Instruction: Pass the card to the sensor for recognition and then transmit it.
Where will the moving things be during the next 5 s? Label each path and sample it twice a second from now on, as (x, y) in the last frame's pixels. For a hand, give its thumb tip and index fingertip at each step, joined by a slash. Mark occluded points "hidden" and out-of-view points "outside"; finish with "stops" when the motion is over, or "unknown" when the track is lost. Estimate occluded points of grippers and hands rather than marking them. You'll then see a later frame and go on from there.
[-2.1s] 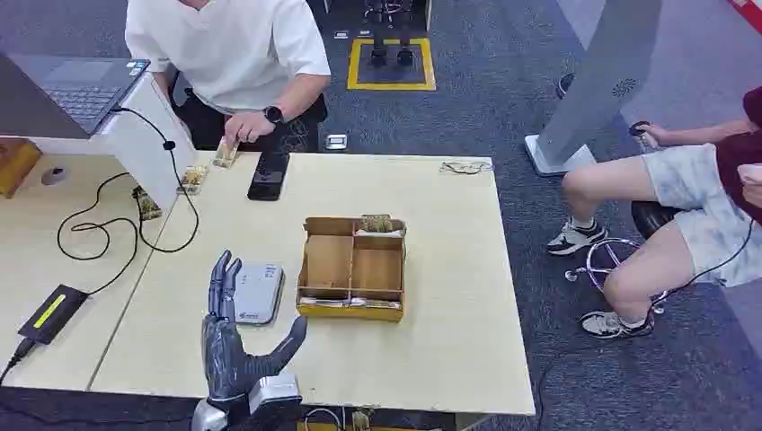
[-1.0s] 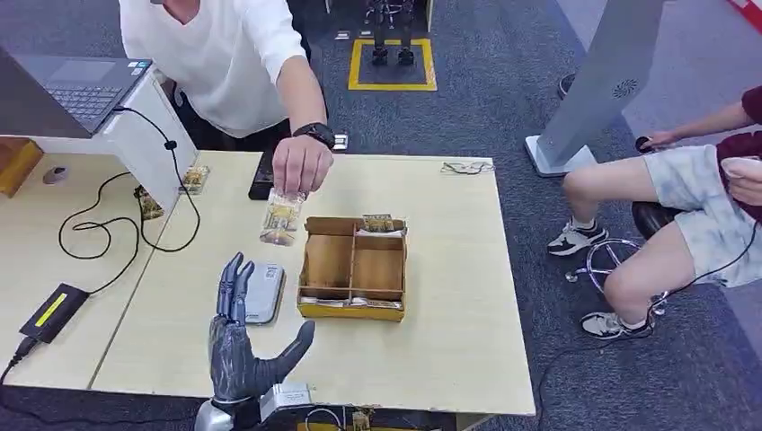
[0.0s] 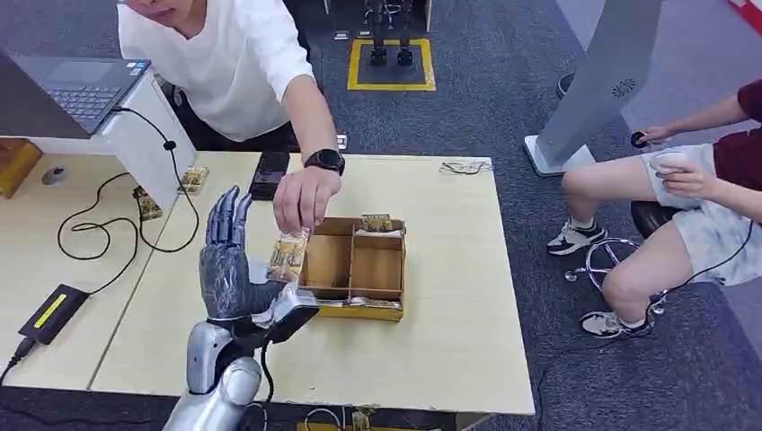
yellow illustrated card: (288, 254) (260, 238) (231, 222) (218, 219) (228, 236) (237, 253) (242, 267) (244, 277) (247, 283) (248, 283) (251, 245)
white card reader: (256, 293) (256, 293) (256, 293) (256, 293) (256, 293) (256, 293) (257, 293) (264, 301) (272, 311) stops
white handheld controller: (673, 166) (675, 166) (678, 167) (673, 175) (656, 193) (639, 211) (629, 223) (630, 226) (636, 215) (650, 186) (645, 187)
robot hand: (286, 280)/(248, 196) (254, 259)/(230, 203) (222, 238)/(212, 210) (208, 231)/(206, 220) (222, 245)/(217, 234) (236, 259)/(228, 248) (244, 272)/(236, 261) (243, 282)/(240, 271) (244, 288)/(242, 275) (245, 288)/(243, 276) (243, 250)/(243, 240)
human hand with wristwatch: (288, 225)/(282, 231) (284, 209)/(278, 217) (280, 192)/(273, 203) (286, 182)/(280, 194) (307, 181)/(305, 192) (329, 179)/(329, 191) (342, 179)/(344, 191) (342, 179)/(344, 191) (319, 184)/(321, 195) (261, 198)/(264, 206) (240, 213)/(249, 230)
operator's right hand: (680, 157)/(658, 164) (683, 159)/(663, 167) (686, 162)/(667, 169) (681, 170)/(663, 177) (664, 186)/(648, 192) (647, 202)/(633, 208) (637, 214)/(623, 220) (638, 217)/(623, 223) (644, 206)/(628, 213) (657, 179)/(637, 191) (654, 181)/(633, 192)

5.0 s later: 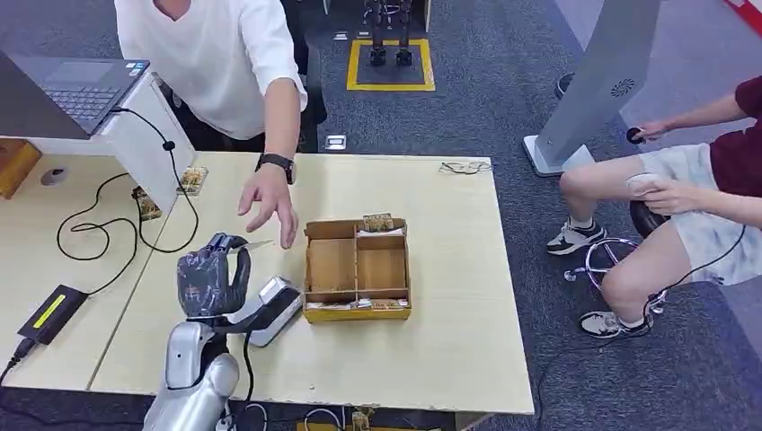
yellow illustrated card: (251, 245) (237, 244) (213, 204) (197, 179) (192, 185) stops
white card reader: (273, 312) (273, 312) (273, 312) (273, 312) (273, 312) (257, 307) stops
white handheld controller: (645, 187) (642, 191) (659, 186) (695, 174) (737, 160) (737, 155) (728, 151) (708, 154) (692, 160) (681, 165) (680, 165)
robot hand: (243, 250)/(243, 240) (234, 253)/(230, 236) (243, 265)/(222, 223) (255, 273)/(218, 217) (265, 277)/(218, 220) (300, 306)/(272, 245) (326, 331)/(320, 272) (340, 341)/(348, 286) (339, 337)/(354, 284) (331, 327)/(349, 276) (331, 321)/(346, 270)
human hand with wristwatch: (240, 213)/(249, 230) (243, 225)/(241, 234) (216, 189)/(216, 195) (222, 204)/(225, 213) (262, 277)/(267, 289) (270, 257)/(282, 243) (292, 240)/(313, 224) (295, 238)/(313, 239) (289, 218)/(297, 231) (283, 190)/(287, 210) (276, 184)/(281, 206)
operator's right hand: (654, 181)/(633, 192) (651, 185)/(629, 196) (666, 179)/(643, 186) (701, 168)/(678, 176) (742, 154)/(720, 168) (743, 150)/(721, 164) (734, 146)/(712, 159) (714, 147)/(692, 157) (698, 153)/(677, 160) (690, 160)/(667, 165) (688, 161)/(666, 165)

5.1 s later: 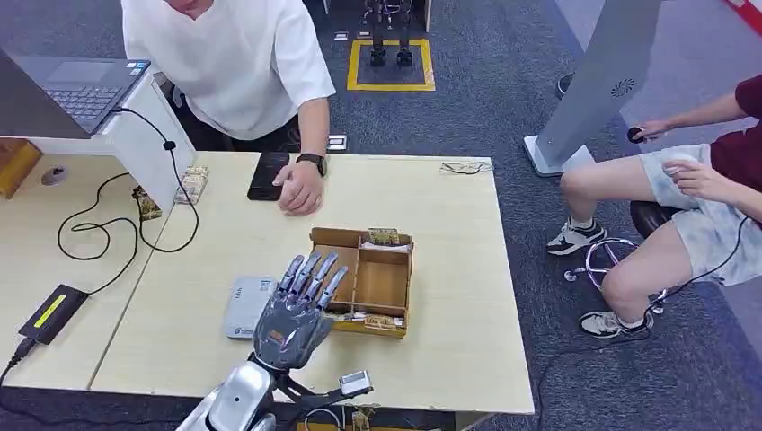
yellow illustrated card: (329, 315) (329, 315) (329, 315) (329, 315) (326, 318) (326, 318) (321, 298) (315, 234) (311, 191) (312, 196) (311, 206)
white handheld controller: (680, 164) (681, 166) (682, 166) (680, 169) (676, 175) (686, 155) (700, 112) (681, 89) (654, 96) (630, 115) (618, 125)
robot hand: (331, 320)/(345, 269) (332, 330)/(352, 277) (327, 335)/(350, 286) (327, 329)/(346, 293) (327, 324)/(336, 315) (327, 324)/(337, 315) (322, 303)/(329, 292) (305, 240)/(308, 228) (304, 193)/(309, 180) (308, 196)/(311, 183) (307, 209)/(309, 192)
human hand with wristwatch: (275, 183)/(280, 206) (275, 186)/(276, 211) (299, 220)/(320, 225) (305, 221)/(320, 227) (306, 224)/(316, 231) (306, 223)/(316, 231) (307, 216)/(310, 226) (310, 193)/(302, 215) (310, 199)/(302, 221) (316, 198)/(307, 213) (318, 206)/(309, 214)
operator's right hand: (688, 161)/(666, 164) (689, 162)/(666, 164) (691, 161)/(667, 166) (687, 166)/(663, 173) (683, 170)/(661, 176) (693, 150)/(669, 152) (710, 107)/(686, 109) (692, 85)/(666, 88) (664, 93)/(640, 95) (641, 111)/(617, 116) (629, 120)/(607, 126)

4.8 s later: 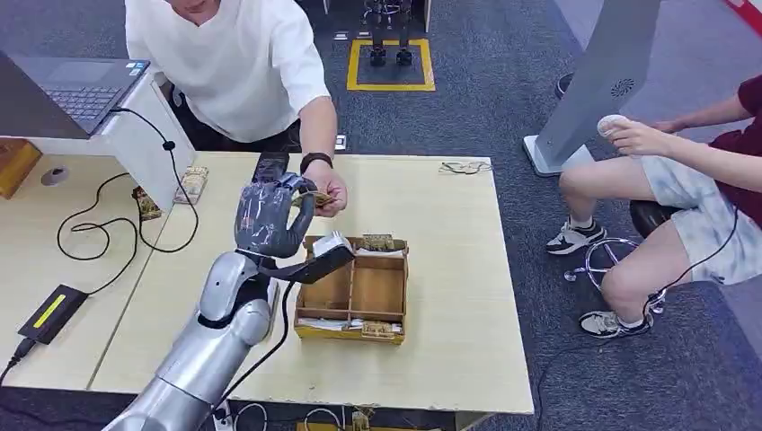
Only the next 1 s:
yellow illustrated card: (312, 199) (310, 218) (243, 167)
white handheld controller: (616, 127) (621, 123) (642, 117)
robot hand: (310, 198)/(312, 185) (302, 225)/(305, 204) (304, 239)/(299, 175)
human hand with wristwatch: (320, 198)/(310, 208) (316, 218)/(307, 223) (251, 150)/(244, 158)
operator's right hand: (626, 121)/(604, 129) (632, 119)/(611, 121) (651, 113)/(627, 114)

